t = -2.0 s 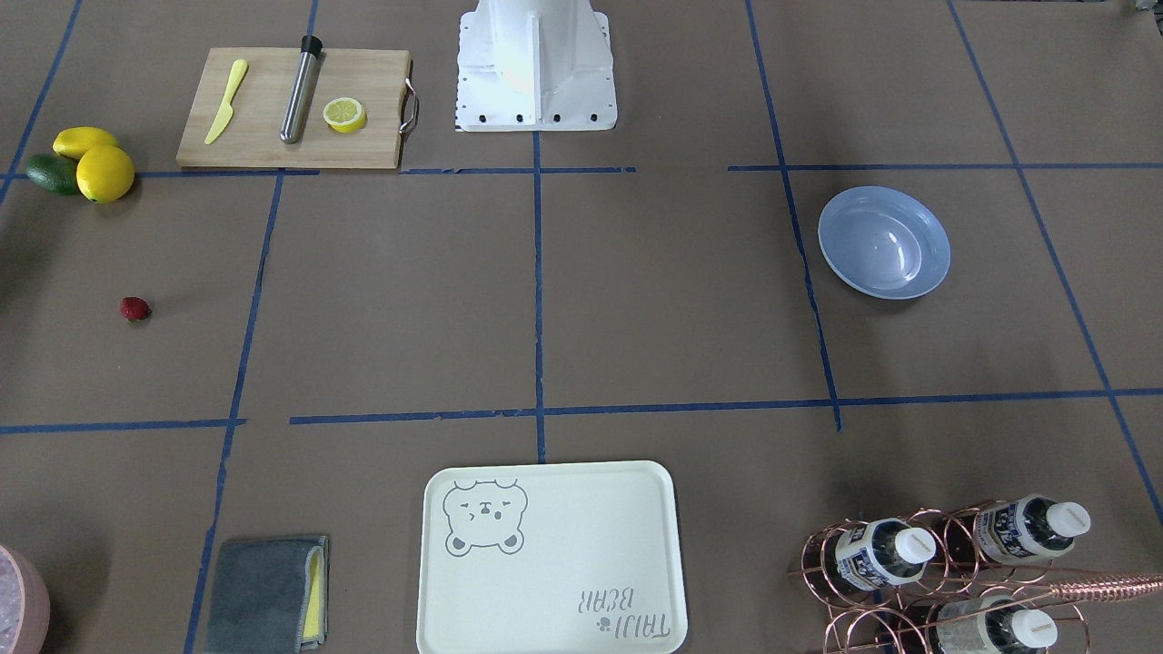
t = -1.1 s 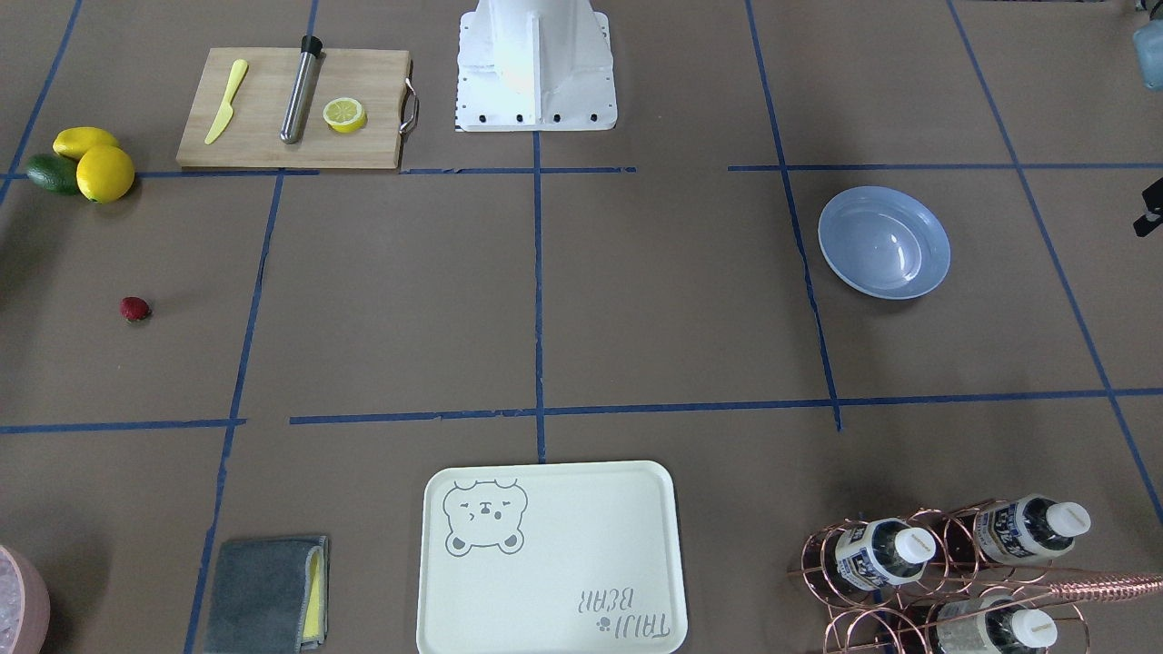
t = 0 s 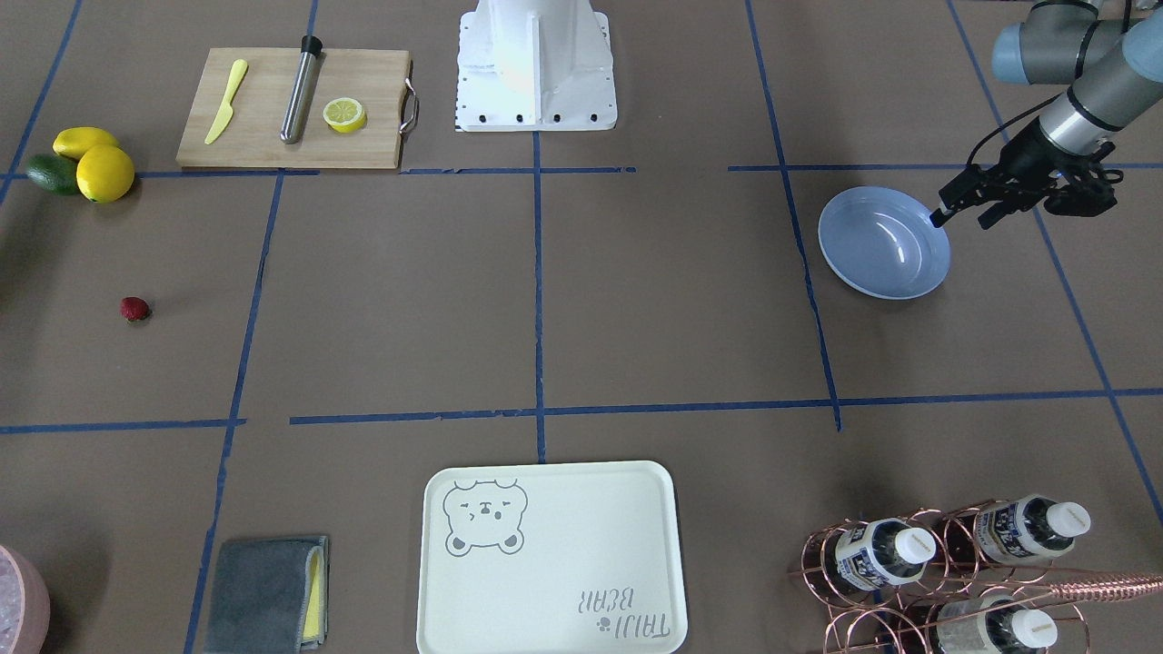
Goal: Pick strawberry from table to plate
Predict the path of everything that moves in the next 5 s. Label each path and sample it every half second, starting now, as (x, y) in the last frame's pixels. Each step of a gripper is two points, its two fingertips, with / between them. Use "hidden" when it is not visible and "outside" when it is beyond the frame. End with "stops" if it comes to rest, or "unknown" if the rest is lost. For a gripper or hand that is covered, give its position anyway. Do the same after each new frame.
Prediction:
light blue plate: (883, 242) (883, 242) (883, 242) (879, 241) (873, 240) (850, 246) (750, 279) (650, 312) (565, 285) (545, 278) (542, 278)
robot's left gripper: (983, 225)/(937, 223) (964, 237)/(923, 237) (957, 241)/(922, 241) (947, 244)/(930, 244) (936, 238)/(934, 238) (923, 230)/(921, 230) (855, 270)/(853, 270) (722, 293)/(720, 293) (624, 259)/(622, 259) (602, 247)/(600, 248) (616, 242)/(593, 247)
robot's right gripper: outside outside outside outside outside outside outside outside (4, 290)/outside (70, 279)/(3, 282) (96, 281)/(27, 283)

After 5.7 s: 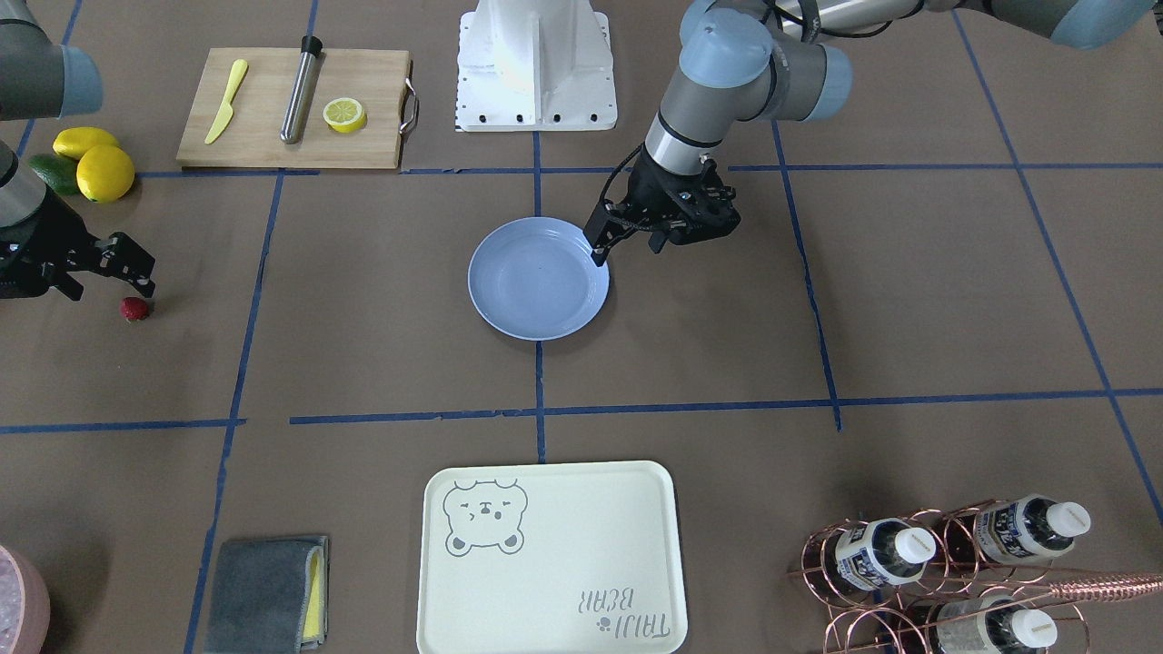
small red strawberry: (134, 309) (134, 309) (134, 309) (130, 304) (169, 295) (308, 280) (427, 272) (508, 275) (540, 280) stops
robot's left gripper: (653, 249)/(600, 259) (682, 252)/(629, 261) (689, 254)/(635, 262) (692, 256)/(638, 264) (728, 264)/(672, 272) (855, 287)/(792, 291) (988, 295)/(917, 294) (1051, 295)/(975, 293) (1076, 297)/(998, 295) stops
robot's right gripper: (152, 294)/(86, 296) (160, 308)/(96, 311) (158, 311)/(106, 313) (147, 312)/(124, 314) (165, 302)/(140, 304) (340, 288)/(315, 290) (498, 268)/(476, 269) (545, 277)/(523, 278) (556, 285)/(534, 286) (573, 284)/(521, 286) (557, 256)/(490, 257)

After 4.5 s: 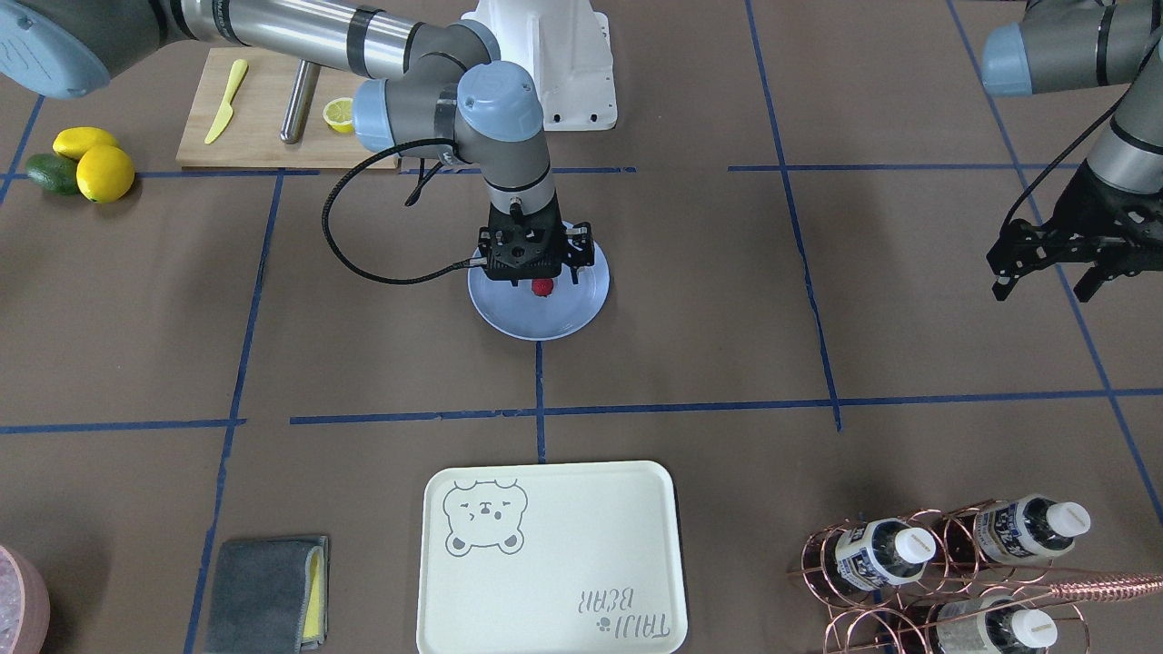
robot's left gripper: (1077, 298)/(999, 295) (1085, 295)/(1008, 293) outside/(1096, 264) outside outside outside stops
robot's right gripper: (574, 283)/(521, 285) (552, 253)/(484, 254) (382, 256)/(300, 262) (160, 278)/(67, 295) outside outside outside outside outside stops

